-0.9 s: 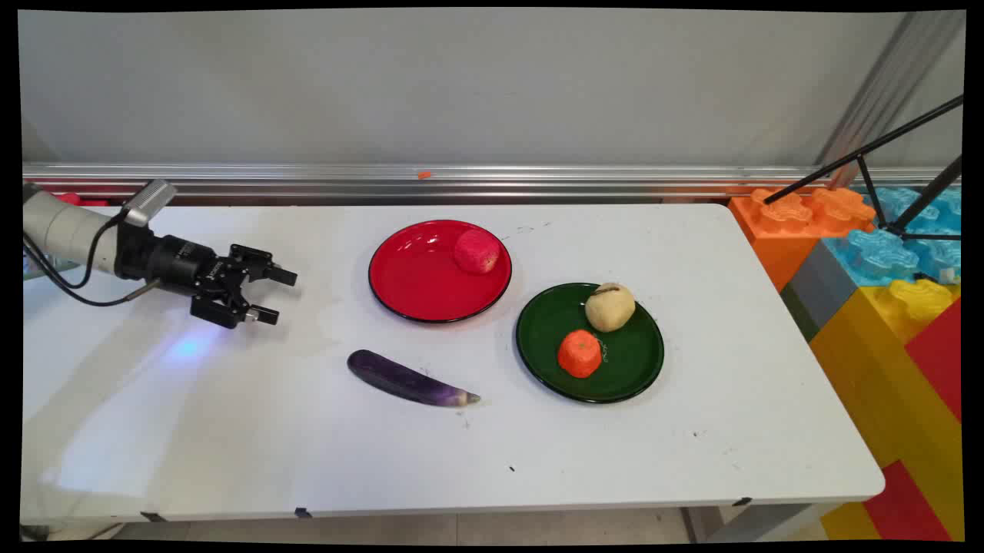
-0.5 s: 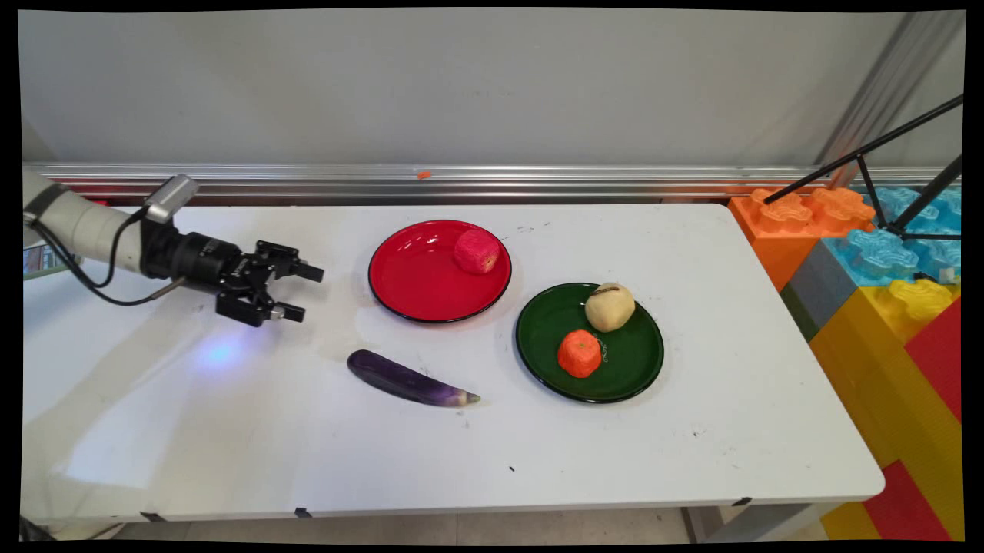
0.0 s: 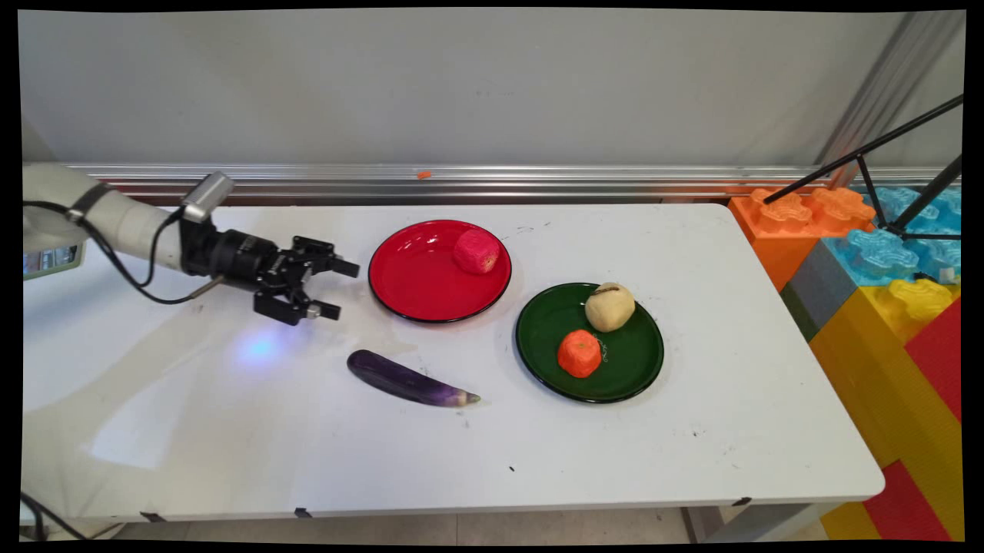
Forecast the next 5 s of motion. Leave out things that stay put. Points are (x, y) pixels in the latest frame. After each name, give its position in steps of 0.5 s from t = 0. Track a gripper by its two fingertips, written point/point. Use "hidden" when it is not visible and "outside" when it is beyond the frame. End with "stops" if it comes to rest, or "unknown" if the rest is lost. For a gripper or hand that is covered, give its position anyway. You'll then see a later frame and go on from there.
robot gripper: (358, 272)/(338, 313) (403, 270)/(384, 315) (444, 274)/(427, 319) (477, 288)/(459, 337) (506, 298)/(489, 347) (533, 306)/(518, 356) (555, 309)/(541, 363) (570, 316)/(552, 370) (586, 323)/(563, 378) (594, 329)/(574, 370) (595, 332)/(581, 367)

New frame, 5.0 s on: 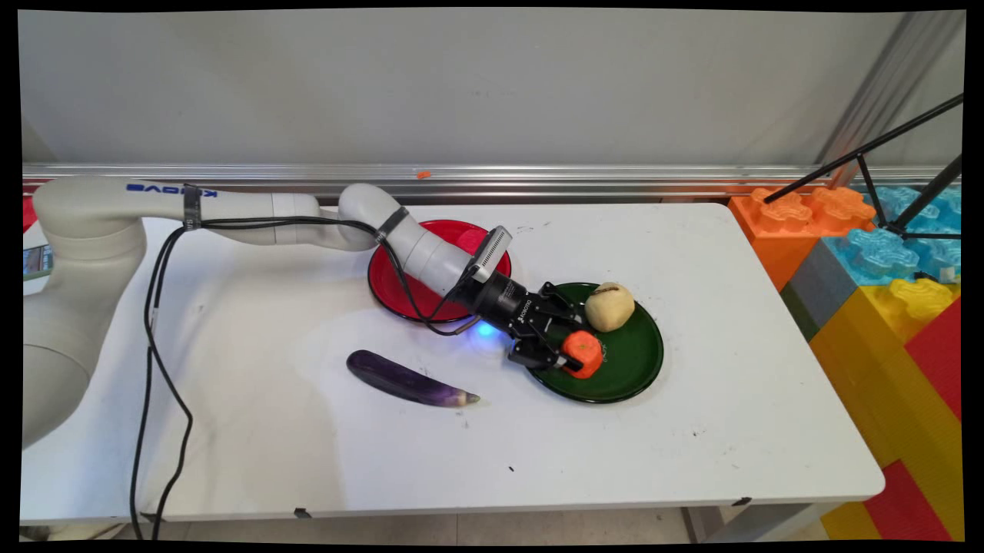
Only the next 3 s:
orange carrot piece: (581, 353) (573, 345) (558, 329) (527, 319) (496, 323) (468, 332) (440, 341)
robot gripper: (595, 332)/(581, 367) (587, 321)/(573, 359) (571, 306)/(557, 342) (540, 295)/(524, 331) (510, 298)/(493, 335) (481, 308)/(463, 345) (453, 318)/(434, 355)

